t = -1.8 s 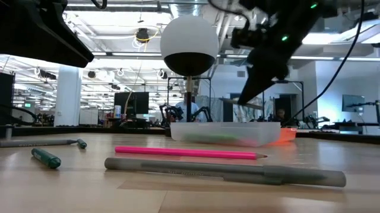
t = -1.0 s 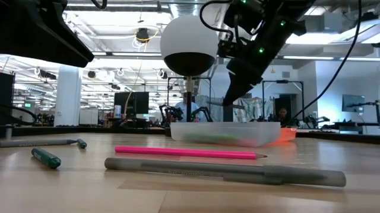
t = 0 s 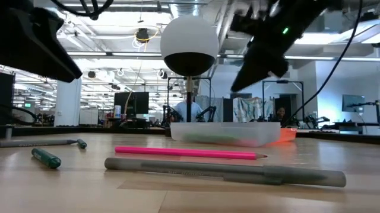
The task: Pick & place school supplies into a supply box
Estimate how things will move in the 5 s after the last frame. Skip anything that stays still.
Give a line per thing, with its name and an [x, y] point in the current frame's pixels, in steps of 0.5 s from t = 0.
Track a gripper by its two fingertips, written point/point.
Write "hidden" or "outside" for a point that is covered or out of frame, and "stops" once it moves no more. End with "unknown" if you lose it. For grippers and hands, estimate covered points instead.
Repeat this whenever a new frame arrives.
gray pen with black tip: [36, 143] [36, 143] [32, 143] [32, 143] [31, 143] [46, 132] [145, 89] [199, 98] [199, 109] [205, 138] [205, 138]
robot's left gripper: [81, 75]/[74, 79] [46, 133]/[45, 139] [27, 146]/[25, 151] [27, 150]/[27, 151] [27, 151]/[26, 151] [42, 134]/[41, 135] [148, 89]/[147, 89] [202, 97]/[202, 98] [200, 108]/[200, 109] [200, 103]/[198, 110] [163, 115]/[157, 120]
robot's right gripper: [233, 91]/[234, 89] [281, 42]/[278, 40] [313, 37]/[310, 36] [328, 62]/[324, 60] [340, 68]/[334, 66] [339, 67]/[334, 65] [337, 64]/[332, 62] [337, 67]/[332, 65] [338, 82]/[332, 78] stops

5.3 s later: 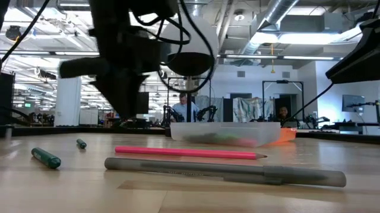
green crayon: [81, 144] [81, 144] [84, 144] [84, 144] [84, 144] [84, 144] [118, 129] [190, 97] [207, 100] [206, 111] [207, 126]
robot's left gripper: [131, 116]/[125, 119] [90, 127]/[83, 129] [82, 139]/[75, 142] [89, 140]/[81, 143] [83, 151]/[75, 153] [82, 152]/[79, 153] [109, 134]/[109, 134] [197, 91]/[197, 92] [207, 98]/[206, 98] [206, 113]/[206, 114] [207, 107]/[206, 113]
robot's right gripper: [331, 80]/[327, 76] [325, 82]/[321, 78] [325, 81]/[321, 77] [325, 81]/[321, 77] [325, 81]/[321, 77] [325, 81]/[321, 77] [325, 81]/[321, 78] [325, 81]/[321, 77] [325, 81]/[321, 78] [325, 83]/[322, 79] [319, 95]/[317, 91]

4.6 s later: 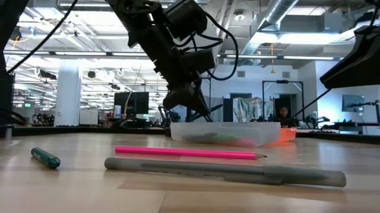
green crayon: [205, 113] [208, 129] [209, 138] [209, 138] [209, 138] [209, 138] [209, 138] hidden hidden hidden hidden
robot's left gripper: [207, 111]/[206, 113] [205, 104]/[205, 110] [168, 94]/[164, 98] [132, 59]/[129, 62] [105, 49]/[102, 53] [85, 16]/[70, 11] [89, 33]/[78, 28] [90, 34]/[79, 30] stops
robot's right gripper: [324, 85]/[321, 81] [320, 96]/[317, 91] [316, 90]/[312, 86] [279, 60]/[271, 60] [232, 30]/[225, 36] [189, 83]/[183, 83] [184, 112]/[181, 110] [177, 148]/[176, 143] [179, 151]/[178, 146] [183, 155]/[184, 150] [192, 161]/[192, 160]

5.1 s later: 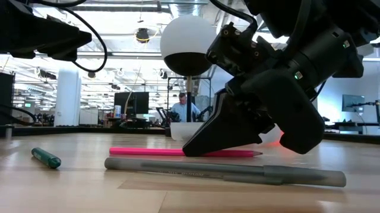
pink pencil: [185, 152] [185, 152] [229, 117] [228, 130] [227, 144] [226, 149] [226, 149] [225, 149] [216, 150] stops
robot's right gripper: [192, 162]/[192, 161] [194, 161]/[194, 161] [233, 115]/[233, 115] [224, 74]/[224, 74] [218, 105]/[218, 104] [225, 102]/[224, 103] [219, 127]/[218, 127] [227, 151]/[226, 149] [233, 161]/[231, 160] [240, 166]/[238, 165] [249, 166]/[248, 166]

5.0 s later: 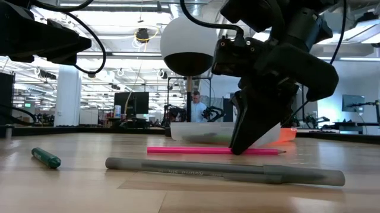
pink pencil: [216, 151] [209, 151] [203, 138] [199, 103] [209, 102] [215, 116] [220, 126] [222, 130] stops
robot's left gripper: [90, 42]/[79, 38] [90, 42]/[79, 38] [90, 42]/[79, 38] [90, 42]/[79, 38] [90, 42]/[79, 38] [90, 42]/[79, 38] [90, 42]/[79, 38] [84, 59]/[72, 56] [82, 69]/[65, 67] [68, 70]/[44, 65] [72, 119]/[48, 121]
robot's right gripper: [249, 166]/[248, 166] [236, 158]/[236, 158] [232, 143]/[232, 143] [215, 106]/[215, 106] [218, 103]/[218, 103] [224, 116]/[224, 116] [229, 123]/[232, 120] [229, 93]/[232, 86] [268, 50]/[272, 44] [294, 23]/[296, 19] outside

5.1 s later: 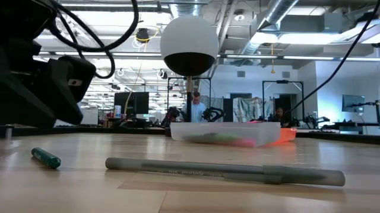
green crayon: [46, 158] [46, 158] [46, 158] [52, 157] [62, 155] [73, 152] [84, 148] [95, 145] [132, 122] [178, 98] [208, 91]
robot's left gripper: [78, 117]/[55, 120] [80, 117]/[54, 121] [62, 149]/[32, 155] [58, 167]/[42, 171] [65, 173]/[62, 174] [59, 166]/[52, 168] [57, 165]/[55, 165] [97, 151]/[96, 151] [129, 123]/[128, 123] [191, 91]/[191, 91] [208, 90]/[208, 90]
robot's right gripper: outside outside outside outside outside [361, 1]/[339, 9] [365, 30]/[342, 36] [366, 53]/[342, 56] [348, 57]/[329, 60] [340, 59]/[323, 61] [340, 59]/[323, 61]

